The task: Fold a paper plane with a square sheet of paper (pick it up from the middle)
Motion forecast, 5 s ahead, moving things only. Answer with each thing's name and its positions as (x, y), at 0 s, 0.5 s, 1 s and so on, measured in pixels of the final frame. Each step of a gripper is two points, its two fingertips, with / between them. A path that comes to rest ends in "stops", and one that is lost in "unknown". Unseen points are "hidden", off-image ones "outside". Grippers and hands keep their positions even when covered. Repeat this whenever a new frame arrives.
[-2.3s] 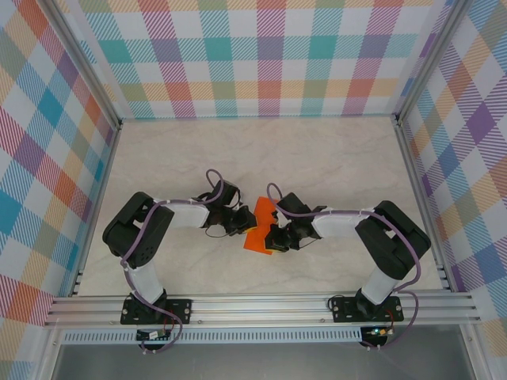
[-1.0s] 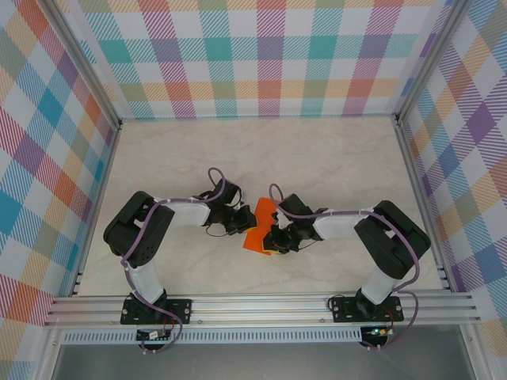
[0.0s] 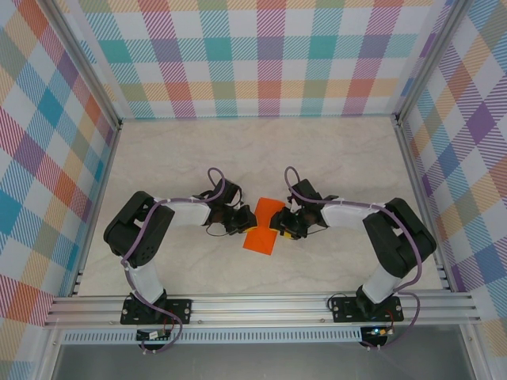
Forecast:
orange paper sheet: (265, 226) (265, 226) (265, 225) (264, 225) (264, 225) (264, 226) (264, 226) (268, 215) (292, 212) (282, 225) (265, 231)
robot's left gripper: (256, 227)/(257, 227) (255, 227)/(257, 226) (255, 227)/(257, 226) (255, 227)/(257, 226) (255, 227)/(257, 226) (255, 227)/(257, 226) (255, 227)/(257, 226) (243, 216)/(248, 213) (202, 227)/(211, 222) (192, 237)/(203, 231) (205, 244)/(215, 239)
robot's right gripper: (271, 229)/(280, 234) (272, 227)/(280, 232) (270, 216)/(279, 221) (272, 213)/(281, 219) (273, 216)/(283, 222) (269, 218)/(277, 223) (266, 228)/(272, 231) (269, 227)/(270, 227) (296, 204)/(298, 204) (271, 231)/(276, 229) (257, 226)/(273, 226)

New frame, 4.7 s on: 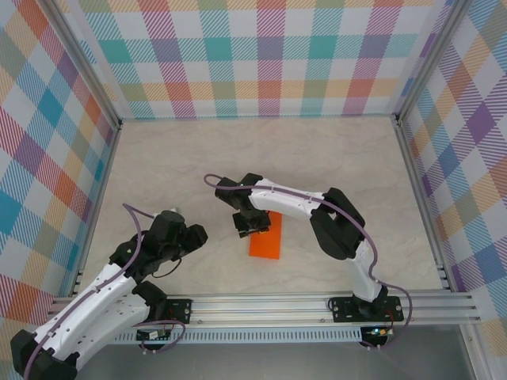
robot's left gripper: (192, 240)/(204, 234) (219, 242)/(227, 238) (242, 235)/(253, 235) (259, 248)/(274, 262) (262, 249)/(274, 266) (264, 249)/(270, 258) (267, 252)/(267, 252) (263, 248)/(263, 248) (264, 247)/(264, 247) (261, 245)/(261, 245) (258, 244)/(258, 244)
robot's right gripper: (249, 234)/(259, 231) (274, 228)/(287, 231) (270, 232)/(280, 236) (270, 227)/(277, 231) (270, 226)/(277, 230) (271, 226)/(278, 230) (272, 228)/(280, 232) (276, 217)/(282, 220) (267, 215)/(270, 216) (269, 221)/(272, 222) (268, 221)/(272, 222)

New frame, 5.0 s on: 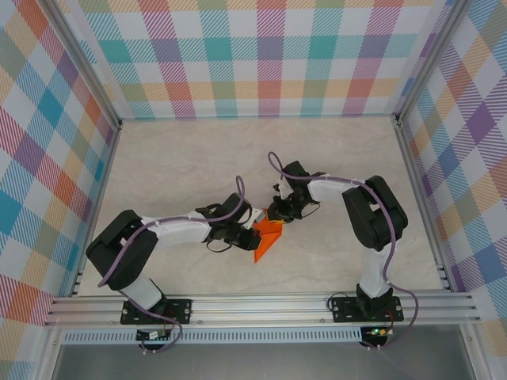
robot's right gripper: (268, 221)/(272, 222) (268, 221)/(272, 222) (268, 221)/(272, 222) (268, 221)/(272, 222) (269, 219)/(274, 220) (273, 219)/(276, 220) (271, 219)/(274, 220) (271, 218)/(275, 219) (272, 228)/(274, 229) (266, 237)/(267, 237) (267, 241)/(268, 241)

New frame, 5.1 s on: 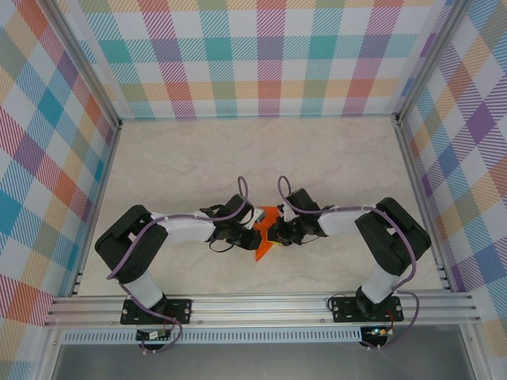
robot's left gripper: (258, 243)/(259, 244) (258, 243)/(259, 244) (258, 243)/(259, 244) (258, 243)/(259, 244) (258, 243)/(259, 244) (247, 239)/(257, 242) (260, 240)/(264, 240) (264, 251)/(267, 252) (263, 255)/(266, 255) (262, 258)/(265, 258) (259, 261)/(262, 261)
robot's right gripper: (267, 240)/(269, 241) (273, 236)/(274, 237) (275, 230)/(277, 231) (276, 231)/(277, 231) (271, 236)/(272, 237) stops

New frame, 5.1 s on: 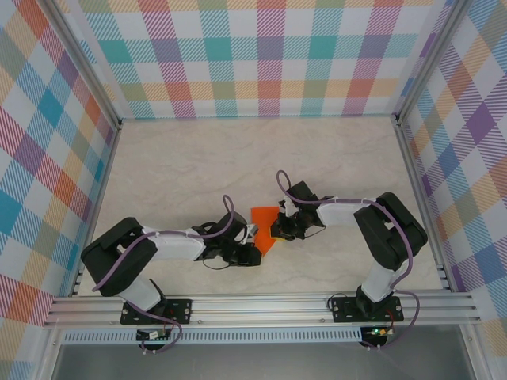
robot's left gripper: (258, 263)/(261, 263) (260, 256)/(263, 256) (261, 253)/(262, 253) (261, 253)/(261, 253) (261, 253)/(261, 253) (261, 253)/(261, 253) (261, 252)/(261, 252) (261, 252)/(261, 252) (260, 252)/(260, 252) (256, 253)/(256, 253) (268, 246)/(269, 246)
robot's right gripper: (272, 237)/(273, 237) (272, 237)/(274, 237) (272, 236)/(274, 237) (270, 235)/(272, 235) (264, 247)/(265, 247) (265, 248)/(266, 248) (268, 240)/(270, 240) (279, 224)/(281, 225) (272, 221)/(274, 222) (269, 234)/(271, 234) (269, 234)/(271, 234)

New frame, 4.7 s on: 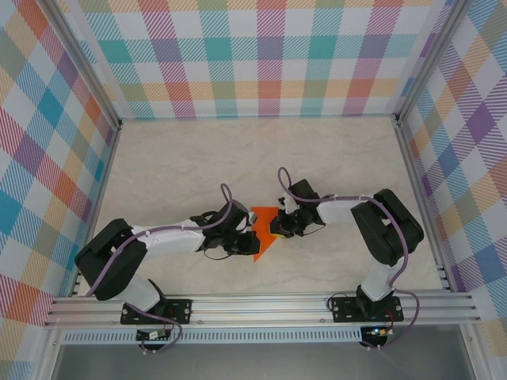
robot's left gripper: (257, 250)/(258, 250) (270, 247)/(272, 247) (268, 251)/(270, 250) (260, 257)/(261, 257) (245, 261)/(247, 261) (257, 235)/(260, 234) (255, 238)/(257, 238) (254, 237)/(255, 237) (253, 239)/(254, 239) (252, 234)/(257, 234) (250, 242)/(263, 243)
robot's right gripper: (269, 234)/(271, 234) (269, 234)/(271, 234) (269, 234)/(271, 234) (269, 234)/(270, 235) (271, 234)/(273, 234) (276, 218)/(283, 221) (273, 226)/(282, 230) (272, 227)/(281, 231) (273, 225)/(283, 229) (270, 227)/(276, 230) (271, 227)/(274, 228)

